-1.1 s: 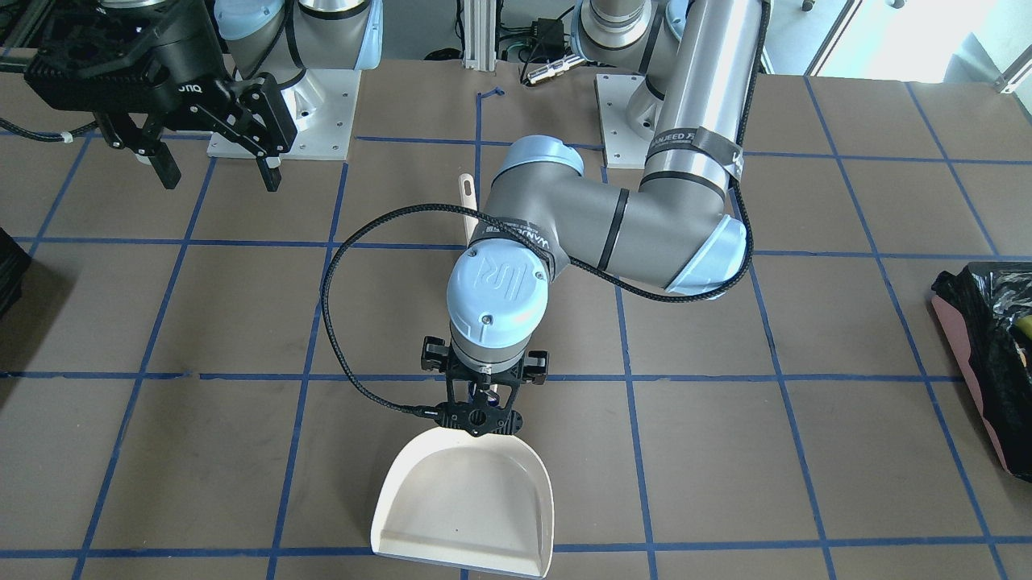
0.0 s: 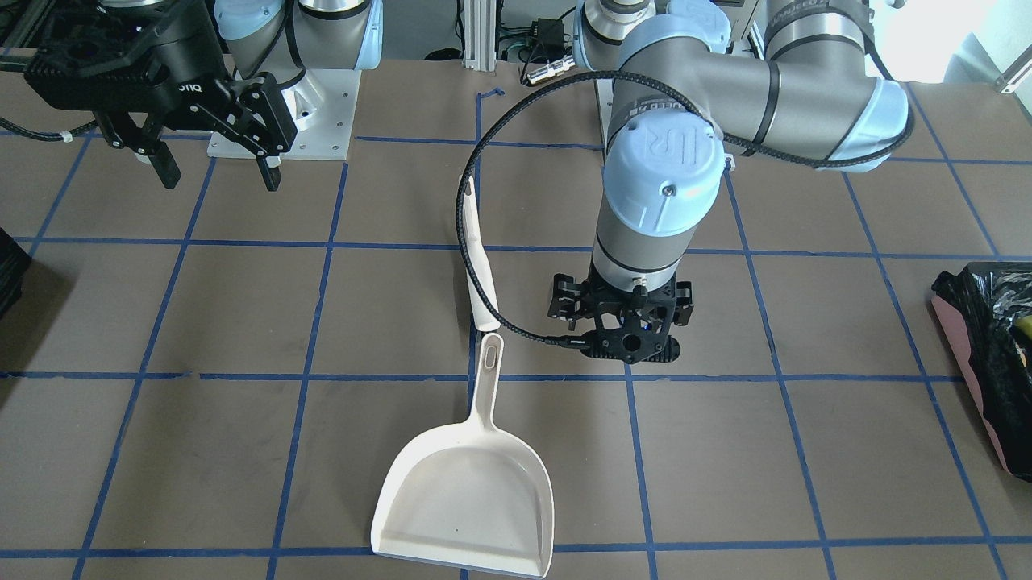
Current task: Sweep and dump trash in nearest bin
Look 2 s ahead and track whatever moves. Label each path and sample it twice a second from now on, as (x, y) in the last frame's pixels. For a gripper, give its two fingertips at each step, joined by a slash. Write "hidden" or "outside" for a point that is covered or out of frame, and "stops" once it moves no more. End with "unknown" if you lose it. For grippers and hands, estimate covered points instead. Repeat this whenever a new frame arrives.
robot's left gripper: (644, 328)/(572, 323) (702, 249)/(624, 243) (728, 193)/(647, 179) (782, 201)/(701, 185) (786, 193)/(705, 178)

